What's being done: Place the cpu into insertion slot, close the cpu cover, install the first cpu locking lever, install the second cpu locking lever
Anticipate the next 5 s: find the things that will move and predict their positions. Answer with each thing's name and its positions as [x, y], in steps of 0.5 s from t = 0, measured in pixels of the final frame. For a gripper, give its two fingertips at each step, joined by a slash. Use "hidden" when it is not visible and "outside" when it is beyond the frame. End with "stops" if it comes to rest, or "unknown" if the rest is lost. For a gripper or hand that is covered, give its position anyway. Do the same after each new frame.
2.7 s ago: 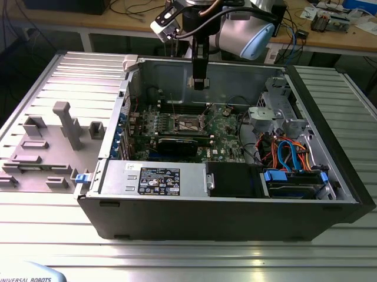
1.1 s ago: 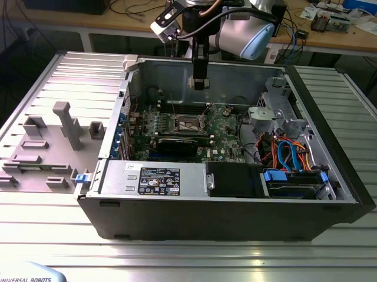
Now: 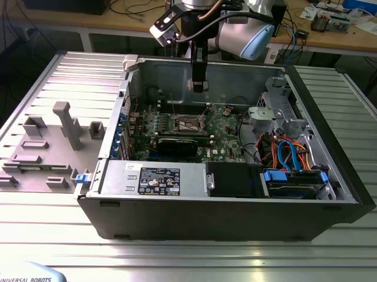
silver CPU chip: [198, 85] [197, 89] [196, 92] [196, 94] [196, 94] [196, 94] [196, 94] [195, 96] [194, 98] [194, 100] [193, 102]
gripper: [198, 92]/[198, 81] [197, 96]/[196, 86] [195, 100]/[194, 89] [195, 101]/[194, 90] [195, 101]/[194, 90] [195, 101]/[194, 90] [195, 101]/[194, 90] [195, 102]/[194, 92] [194, 105]/[194, 94] [194, 107]/[193, 96] [194, 109]/[193, 98]

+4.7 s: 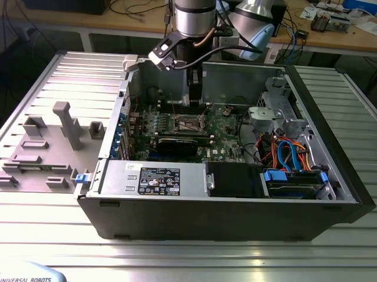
silver CPU chip: [193, 100] [193, 103] [193, 105] [192, 107] [192, 108] [192, 108] [192, 108] [192, 109] [191, 111] [191, 114] [191, 116]
gripper: [194, 107]/[193, 96] [193, 109]/[193, 98] [193, 113]/[192, 102] [193, 115]/[192, 104] [193, 115]/[192, 104] [193, 115]/[192, 104] [193, 115]/[192, 104] [193, 115]/[192, 104] [192, 118]/[192, 107] [192, 121]/[192, 110] [192, 123]/[192, 112]

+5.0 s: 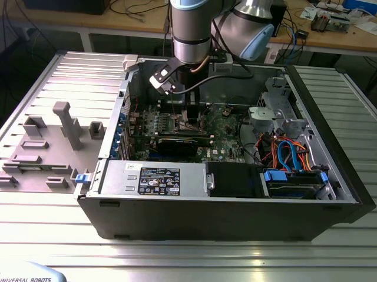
gripper: [192, 123]/[192, 112] [192, 124]/[192, 113] [192, 125]/[191, 114] [191, 127]/[190, 116] [190, 129]/[190, 118] stops

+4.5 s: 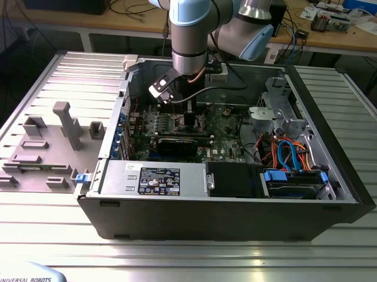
gripper: [189, 130]/[189, 119] [189, 130]/[189, 120] [189, 131]/[189, 120] [189, 131]/[189, 119] [189, 130]/[189, 117] [189, 126]/[189, 114] [189, 120]/[189, 114] [188, 117]/[188, 117] stops

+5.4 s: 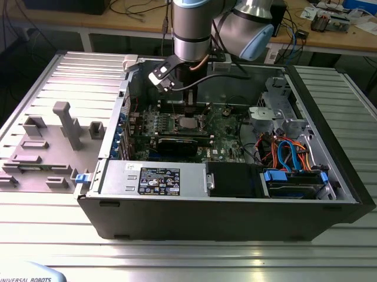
gripper: [189, 117]/[189, 117] [189, 117]/[189, 117] [189, 115]/[189, 115] [189, 114]/[189, 114] [189, 114]/[189, 114] [190, 114]/[190, 114] [191, 114]/[191, 114] [191, 114]/[191, 114] [191, 113]/[191, 113] [191, 112]/[191, 112] [191, 109]/[191, 109]

